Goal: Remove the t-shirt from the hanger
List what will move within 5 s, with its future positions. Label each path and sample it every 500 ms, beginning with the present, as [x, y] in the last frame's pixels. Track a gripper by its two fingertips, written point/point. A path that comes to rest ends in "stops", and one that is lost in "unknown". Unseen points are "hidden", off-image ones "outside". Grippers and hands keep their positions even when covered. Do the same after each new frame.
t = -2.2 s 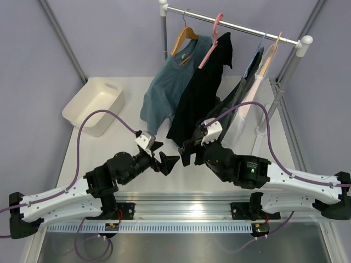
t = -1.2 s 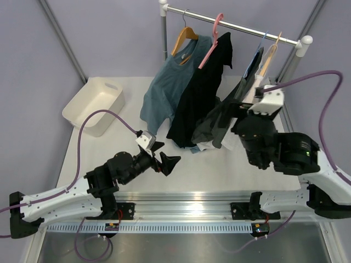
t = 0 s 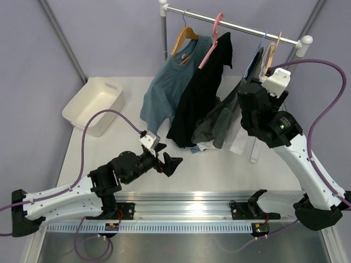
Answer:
white t-shirt: [246, 112] [248, 111] [252, 111] [256, 110] [256, 106] [255, 123] [252, 150] [240, 171] [232, 187] [223, 198] [209, 196]
peach plastic hanger: [263, 77] [267, 76] [273, 77] [276, 79] [277, 74] [272, 93] [264, 124] [237, 157] [219, 172] [205, 178] [192, 175]
robot's left gripper: [166, 145]/[182, 158] [167, 146]/[183, 158] [167, 146]/[183, 159] [167, 146]/[183, 159] [170, 148]/[186, 161] [174, 150]/[189, 163] [178, 139]/[189, 159] [167, 144]/[175, 165] [168, 151]/[175, 172] [175, 158]/[179, 182] [183, 161]/[182, 185]
robot's right gripper: [255, 94]/[271, 101] [259, 97]/[264, 99] [272, 86]/[278, 88] [272, 97]/[279, 98] [275, 89]/[282, 90] [285, 109]/[291, 110] [274, 142]/[280, 142] [255, 175]/[258, 172] [246, 193]/[248, 189] [248, 199]/[247, 193] [233, 189]/[233, 185]

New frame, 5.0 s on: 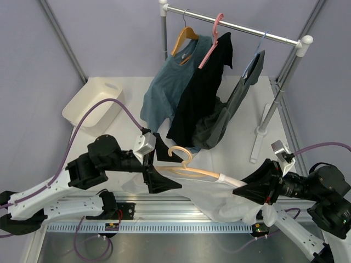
white t-shirt: [208, 196] [200, 193] [186, 191] [170, 185] [164, 180] [160, 178] [157, 180] [154, 184] [152, 186] [163, 186] [176, 185]
peach plastic hanger: [192, 175] [187, 175] [179, 175] [160, 170] [144, 168] [135, 165] [131, 162] [128, 159] [122, 152] [146, 145] [165, 138]
robot's left gripper: [183, 161]/[182, 185] [191, 174]/[191, 175] [179, 169]/[179, 171] [158, 168]/[158, 170] [133, 167]/[134, 169] [127, 164]/[127, 165] [124, 162]/[124, 164] [118, 162]/[118, 164] [103, 154]/[103, 155] [134, 146]/[134, 148] [158, 135]/[159, 137]
robot's right gripper: [233, 189]/[233, 185] [229, 188]/[228, 184] [225, 185]/[230, 166] [226, 171]/[226, 171] [230, 150]/[230, 150] [220, 155]/[220, 155] [222, 155]/[222, 155] [222, 156]/[222, 156] [219, 159]/[219, 159] [210, 162]/[210, 162] [209, 153]/[209, 153]

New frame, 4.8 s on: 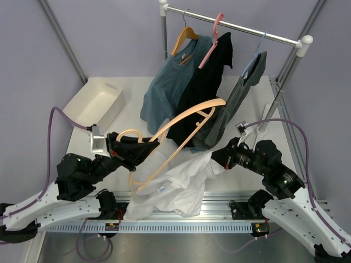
white t-shirt: [174, 186] [178, 184] [190, 175] [188, 180] stops
peach plastic hanger: [167, 140] [162, 137] [162, 154] [167, 174] [166, 187] [164, 191] [168, 189] [166, 190] [167, 189] [176, 187] [204, 186]
robot's left gripper: [157, 139]/[158, 141] [147, 132]/[148, 135] [145, 155]/[146, 158] [152, 173]/[152, 176] [159, 183]/[159, 186] [168, 186]/[168, 188] [176, 183]/[176, 185] [173, 183]/[173, 185] [173, 184]/[173, 187] [173, 173]/[174, 194] [156, 154]/[164, 176]
robot's right gripper: [209, 154]/[209, 154] [215, 146]/[215, 146] [213, 130]/[213, 130] [195, 161]/[204, 157] [217, 158]/[229, 146] [206, 170]/[208, 153] [185, 185]/[188, 167] [180, 186]/[181, 180] [178, 188]/[178, 185] [186, 185]/[187, 183] [203, 184]/[204, 183]

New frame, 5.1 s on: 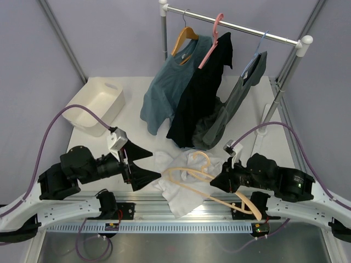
peach plastic hanger: [211, 186] [237, 184] [260, 172] [262, 166] [252, 170] [252, 167] [265, 159] [279, 142] [266, 119] [265, 104] [267, 88]
robot's left gripper: [153, 154]/[161, 174] [143, 157]/[149, 176] [144, 158]/[151, 177] [145, 158]/[151, 177] [144, 162]/[150, 179] [137, 161]/[144, 178] [138, 161]/[146, 177] [145, 156]/[155, 170] [154, 153]/[168, 162] [155, 155]/[170, 164] [155, 156]/[169, 166]
robot's right gripper: [210, 182]/[212, 181] [240, 179]/[241, 178] [270, 165]/[271, 166] [263, 164]/[265, 164] [252, 164]/[254, 165] [254, 156]/[256, 157] [263, 152]/[266, 153] [289, 133]/[292, 135] [265, 108]/[269, 109] [269, 91]/[273, 92] [266, 78]/[269, 79]

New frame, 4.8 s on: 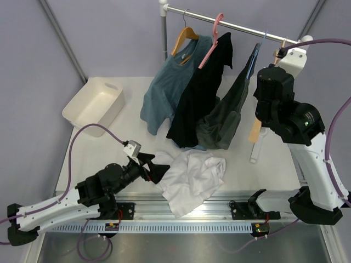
peach plastic hanger: [267, 91] [265, 81] [267, 73] [267, 76] [267, 77] [267, 78] [268, 79] [268, 80] [267, 80] [269, 81] [270, 81]
robot's left gripper: [155, 155]/[169, 165] [157, 157]/[171, 167] [158, 158]/[173, 169] [159, 158]/[173, 169] [158, 158]/[172, 169] [158, 158]/[172, 169] [158, 158]/[172, 169] [158, 158]/[172, 170] [153, 156]/[167, 166] [166, 168]/[182, 180] [190, 174]/[206, 187]
robot's right gripper: [269, 81]/[272, 82] [267, 75]/[270, 76] [271, 62]/[274, 64] [270, 67]/[273, 68] [271, 70]/[274, 71] [272, 71]/[275, 72] [267, 73]/[277, 76] [260, 78]/[284, 86] [273, 72]/[300, 82] [229, 104]/[254, 103] [254, 122]/[277, 118]

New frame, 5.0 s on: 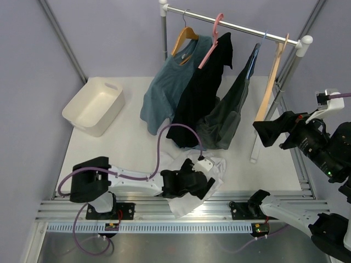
white t-shirt: [189, 179] [191, 178] [151, 163] [113, 135] [89, 106] [86, 89] [87, 87] [92, 98] [94, 105] stops
robot's left gripper: [190, 174]/[206, 187] [196, 178]/[197, 179] [156, 166]/[158, 166] [112, 125]/[113, 125] [93, 89]/[95, 89] [85, 74]/[86, 73] [86, 75]/[87, 74] [89, 84]/[91, 83] [82, 89]/[97, 81] [93, 96]/[111, 89] [115, 117]/[135, 112]
robot's right gripper: [254, 122]/[277, 118] [261, 127]/[284, 122] [261, 132]/[283, 126] [243, 141]/[262, 133] [228, 152]/[244, 142] [218, 157]/[231, 148] [221, 160]/[233, 149] [224, 163]/[236, 151] [223, 164]/[235, 151] [219, 156]/[233, 146] [207, 137]/[225, 134]

